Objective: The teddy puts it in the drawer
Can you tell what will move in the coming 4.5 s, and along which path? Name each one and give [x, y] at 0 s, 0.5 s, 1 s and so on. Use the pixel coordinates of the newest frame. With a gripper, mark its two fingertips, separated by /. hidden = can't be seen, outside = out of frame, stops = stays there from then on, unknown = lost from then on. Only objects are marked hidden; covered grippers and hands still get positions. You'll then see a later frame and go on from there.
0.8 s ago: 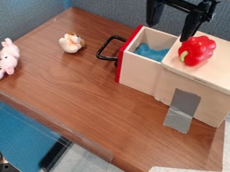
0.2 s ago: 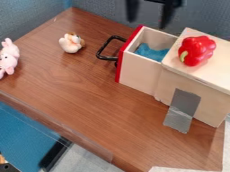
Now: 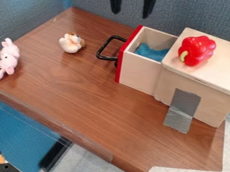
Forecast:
small cream and brown teddy: [72, 43] [72, 43] [72, 43] [72, 43] [73, 43] [103, 39] [132, 36] [155, 35] [149, 45] [145, 53]
black robot gripper: [115, 13]/[145, 18] [82, 12]/[107, 16] [51, 14]/[74, 18] [58, 36]/[81, 41] [62, 50]/[82, 54] [93, 46]/[110, 50] [123, 42]/[139, 45] [146, 37]/[162, 40] [140, 27]/[163, 32] [135, 20]/[164, 26]

